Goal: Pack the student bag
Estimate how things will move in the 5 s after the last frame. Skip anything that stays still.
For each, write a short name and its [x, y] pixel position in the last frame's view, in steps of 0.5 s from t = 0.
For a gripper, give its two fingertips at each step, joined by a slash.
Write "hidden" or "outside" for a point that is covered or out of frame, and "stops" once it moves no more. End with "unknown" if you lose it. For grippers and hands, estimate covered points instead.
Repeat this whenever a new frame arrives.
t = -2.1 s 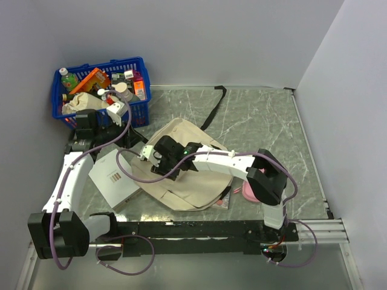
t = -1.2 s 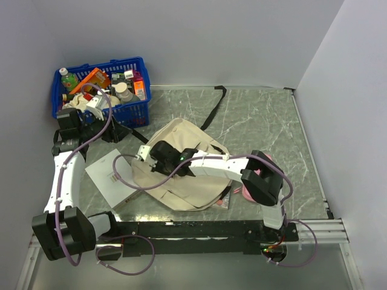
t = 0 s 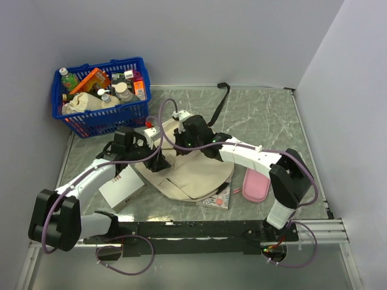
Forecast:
beige backpack: [186, 159] [186, 159] [187, 159] [187, 159] [187, 159] [187, 158] [184, 161] [181, 167] stops
white book: [117, 180] [117, 180] [117, 180] [116, 179] [116, 179] [116, 179] [115, 181] [110, 184] stops
robot's left gripper: [165, 158]/[171, 166] [169, 155]/[175, 162] [174, 163]/[176, 166] [174, 163]/[174, 163] [173, 162]/[173, 162] [172, 160]/[172, 160] [171, 170]/[171, 170] [165, 169]/[167, 175] [157, 158]/[159, 162] [161, 162]/[163, 166] [175, 168]/[176, 172]
robot's right gripper: [175, 147]/[175, 147] [175, 146]/[175, 146] [176, 146]/[176, 146] [177, 143]/[177, 143] [184, 140]/[184, 140] [190, 134]/[190, 134] [214, 117]/[214, 117] [201, 134]/[208, 132] [177, 157]/[183, 148] [185, 155]/[191, 149] [188, 149]/[195, 145]

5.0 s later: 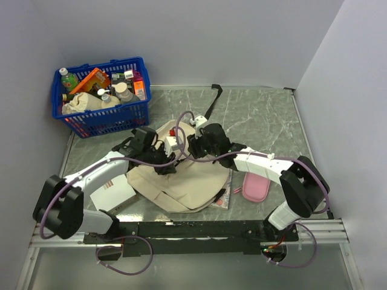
robot's left gripper: [175, 168]/[176, 172] [184, 169]/[184, 170] [180, 157]/[185, 167] [154, 162]/[161, 169] [153, 159]/[160, 165] [147, 154]/[154, 159] [148, 155]/[155, 160] [161, 160]/[167, 167] [172, 161]/[176, 168] [178, 167]/[179, 171] [177, 169]/[177, 169]
robot's right gripper: [188, 149]/[195, 145] [195, 149]/[200, 147] [192, 146]/[200, 141] [175, 150]/[180, 143] [175, 165]/[178, 159] [174, 169]/[177, 163] [175, 161]/[175, 161] [178, 156]/[178, 156] [179, 155]/[179, 155] stops

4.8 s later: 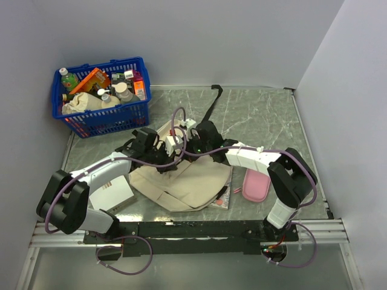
beige backpack: [181, 167] [182, 168] [181, 169] [180, 170] [182, 165] [186, 157] [188, 153] [186, 159] [183, 160] [182, 160] [181, 162]
robot's left gripper: [177, 168]/[177, 168] [179, 172]/[179, 172] [179, 172]/[179, 172] [176, 167]/[178, 174] [187, 160]/[192, 169] [192, 160]/[192, 160] [200, 142]/[200, 142] [195, 152]/[195, 152] [194, 153]/[194, 153] [192, 153]/[192, 153] [192, 156]/[192, 156]
robot's right gripper: [180, 155]/[180, 155] [191, 145]/[191, 145] [196, 139]/[196, 139] [209, 137]/[218, 135] [221, 156]/[229, 156] [223, 161]/[223, 161] [226, 164]/[226, 164] [220, 165]/[226, 163] [209, 167]/[214, 163] [208, 170]/[216, 165] [207, 175]/[214, 170]

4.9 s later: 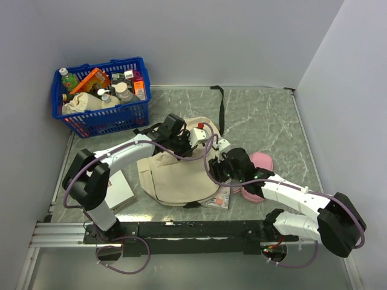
beige backpack: [181, 162] [180, 163] [181, 163] [187, 158] [193, 155] stops
robot's left gripper: [192, 155]/[192, 155] [191, 156]/[191, 156] [191, 155]/[191, 155] [197, 149]/[197, 149] [200, 150]/[200, 150] [196, 143]/[204, 153] [191, 134]/[197, 147] [212, 170]/[210, 186] [215, 172]/[213, 186] [211, 176]/[209, 186] [211, 178]/[211, 179]
robot's right gripper: [208, 173]/[215, 168] [210, 173]/[211, 173] [215, 168]/[215, 168] [218, 181]/[218, 181] [215, 188]/[215, 188] [207, 191]/[218, 187] [226, 161]/[242, 162] [227, 158]/[241, 163] [223, 153]/[235, 158] [221, 154]/[233, 159] [222, 156]/[231, 160]

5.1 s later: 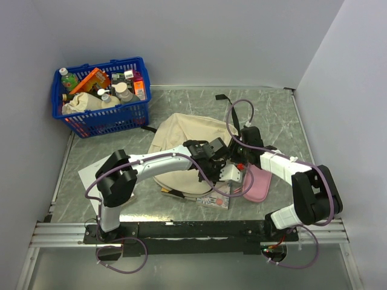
beige backpack: [193, 155] [194, 155] [194, 155] [194, 155] [195, 153] [196, 151] [200, 147] [205, 145] stops
robot's left gripper: [211, 180]/[211, 180] [219, 173]/[219, 173] [218, 172]/[218, 172] [217, 171]/[217, 171] [218, 169]/[218, 169] [216, 174]/[216, 174] [203, 177]/[203, 177] [171, 166]/[171, 166] [182, 173]/[182, 173] [183, 171]/[183, 171] [183, 170]/[183, 170]
robot's right gripper: [222, 156]/[231, 159] [222, 155]/[235, 160] [221, 158]/[235, 163] [220, 170]/[233, 176] [220, 170]/[224, 173] [227, 164]/[229, 165] [235, 155]/[236, 155] [246, 141]/[253, 146] [222, 151]/[233, 158] [199, 165]/[212, 173] [195, 161]/[208, 170]

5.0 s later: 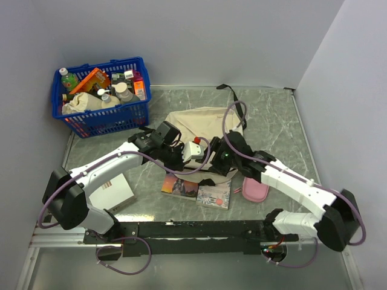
beige backpack: [204, 145] [204, 145] [205, 145] [206, 145] [207, 146] [208, 147] [208, 147] [207, 147] [208, 148] [209, 149] [210, 151]
robot's left gripper: [183, 170]/[183, 170] [183, 170]/[183, 170] [183, 170]/[183, 170] [182, 170]/[182, 170] [170, 163]/[170, 163] [168, 163]/[168, 163] [168, 166]/[168, 166] [168, 166]/[168, 166] [169, 160]/[169, 160] stops
robot's right gripper: [196, 160]/[209, 169] [191, 168]/[204, 176] [192, 171]/[202, 178] [208, 164]/[208, 164] [213, 168]/[213, 168] [214, 168]/[214, 168] [200, 173]/[209, 170] [193, 177]/[202, 167] [191, 172]/[193, 170] [199, 173]/[199, 173] [198, 180]/[198, 180]

